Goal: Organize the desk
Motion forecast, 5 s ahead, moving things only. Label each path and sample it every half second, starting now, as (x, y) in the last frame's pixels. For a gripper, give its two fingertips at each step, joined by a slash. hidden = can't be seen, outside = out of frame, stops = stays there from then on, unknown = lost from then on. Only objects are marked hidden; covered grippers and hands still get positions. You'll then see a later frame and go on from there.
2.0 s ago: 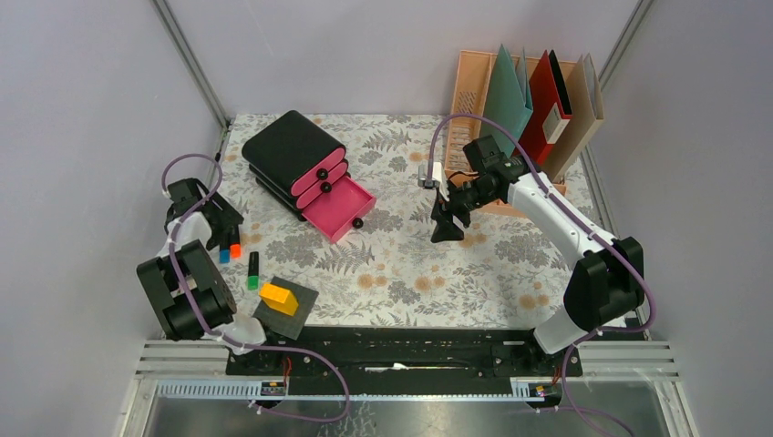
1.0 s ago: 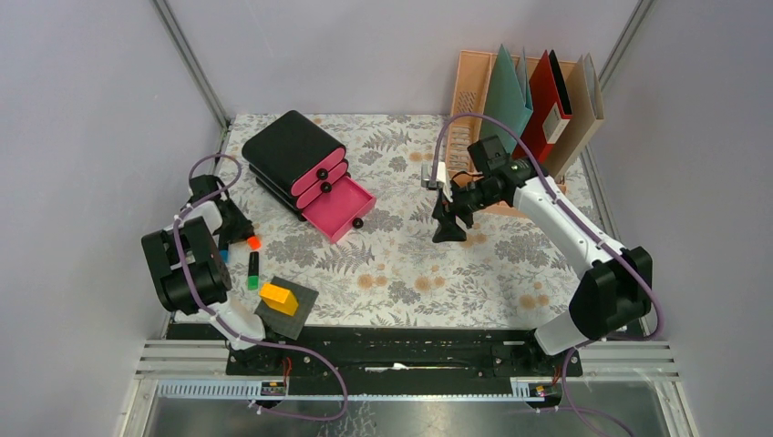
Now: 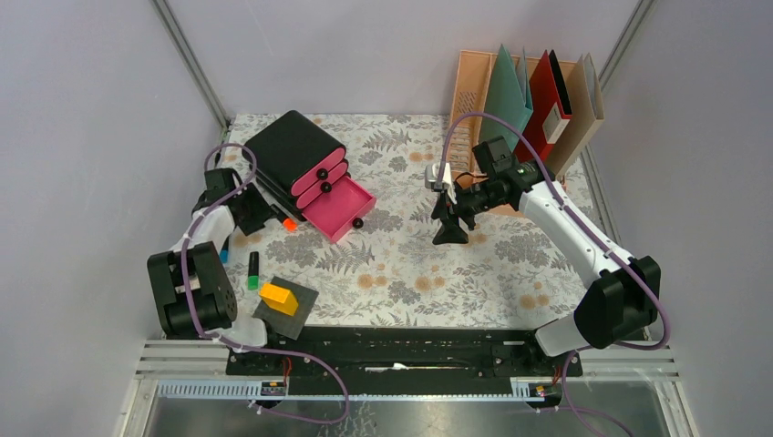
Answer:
orange-capped black highlighter: (283, 218) (284, 218) (280, 218) (277, 221) (273, 226) (275, 220) (315, 213) (342, 215) stops
robot's left gripper: (264, 225)/(276, 215) (279, 225)/(290, 213) (278, 224)/(285, 219) (275, 226)/(283, 222) (272, 239)/(280, 234) (265, 214)/(273, 209) (320, 209)/(328, 209) (337, 210)/(346, 212) (329, 194)/(353, 200) (237, 185)/(273, 174) (211, 235)/(239, 214)

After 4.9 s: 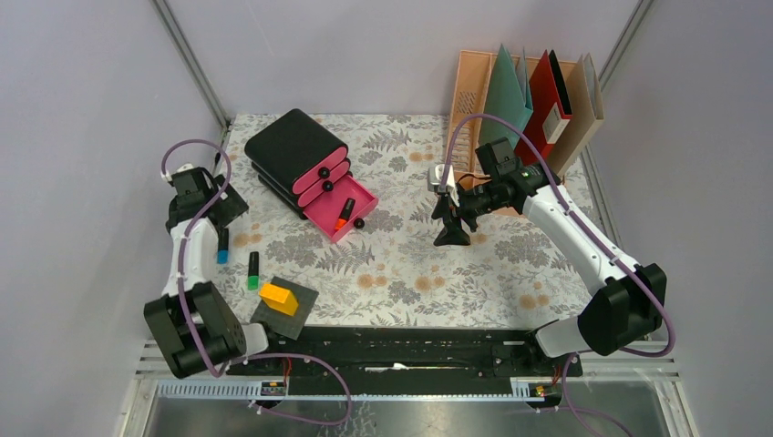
blue-capped black highlighter: (223, 246) (223, 246) (223, 246) (230, 241) (254, 231) (270, 226) (287, 224) (308, 220) (330, 217) (343, 215) (347, 216)
robot's left gripper: (211, 229)/(239, 208) (215, 246)/(241, 229) (216, 251)/(232, 239) (225, 241)/(232, 236) (252, 232)/(259, 227) (269, 225)/(274, 219) (284, 220)/(289, 216) (318, 211)/(324, 209) (331, 203)/(341, 202) (309, 183)/(341, 184) (284, 200)/(319, 195)
robot's right gripper: (434, 243)/(432, 218) (433, 244)/(431, 219) (433, 244)/(431, 219) (433, 244)/(431, 219) (433, 244)/(431, 219) (433, 244)/(431, 219) (434, 244)/(432, 219) (434, 243)/(432, 219) (435, 242)/(433, 218) (441, 248)/(437, 223) (438, 256)/(431, 235)

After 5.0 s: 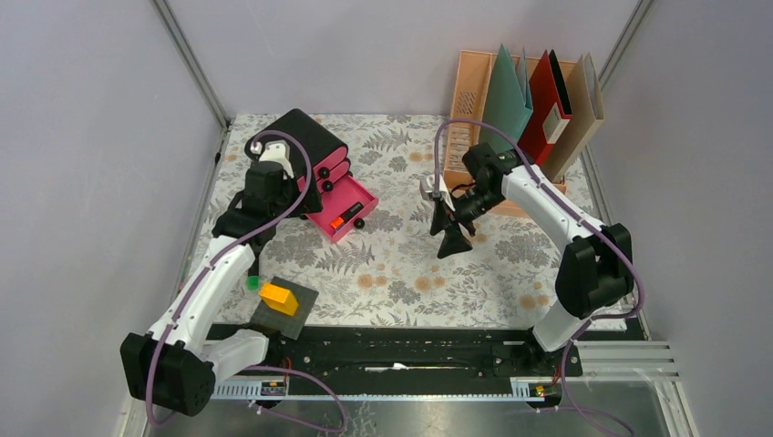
green-capped black highlighter: (254, 270) (254, 270) (254, 270) (254, 270) (254, 270) (255, 270) (261, 266) (273, 248) (300, 244) (331, 243) hidden
robot's left gripper: (284, 200)/(319, 195) (278, 196)/(312, 186) (262, 190)/(298, 179) (235, 225)/(270, 209) (227, 267)/(252, 245) (243, 274)/(263, 259) (255, 264)/(260, 260) (268, 241)/(273, 237) (300, 236)/(304, 232) (333, 228)/(338, 226) (338, 199)/(354, 202)
robot's right gripper: (438, 256)/(431, 235) (414, 272)/(401, 248) (393, 266)/(378, 239) (372, 278)/(358, 247) (383, 252)/(375, 219) (384, 252)/(375, 219) (407, 266)/(397, 228) (412, 270)/(404, 234) (412, 271)/(405, 236) (414, 270)/(408, 235) (420, 262)/(416, 229)

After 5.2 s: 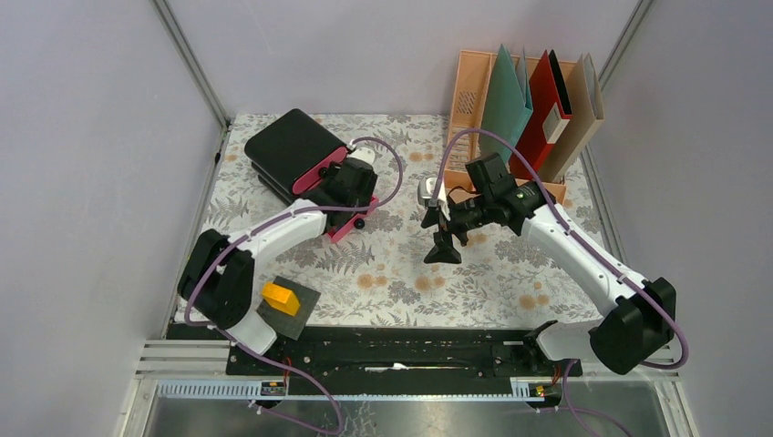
pink drawer with black knob: (339, 208) (339, 208) (339, 208) (337, 206) (326, 195) (319, 190) stops
robot's left gripper: (336, 191)/(360, 198) (327, 191)/(362, 198) (348, 214)/(377, 226) (370, 237)/(374, 239) (360, 228)/(361, 228) (335, 201)/(351, 205) (346, 182)/(378, 189) (297, 142)/(330, 145) (277, 136)/(314, 140) (259, 117)/(299, 120) (256, 106)/(296, 112)
robot's right gripper: (424, 260)/(421, 227) (438, 256)/(436, 223) (475, 219)/(482, 184) (491, 203)/(502, 172) (478, 224)/(485, 194) (477, 229)/(483, 199) (480, 227)/(487, 196) (499, 179)/(523, 151) (516, 120)/(554, 104) (532, 108)/(575, 101) (541, 112)/(588, 106)

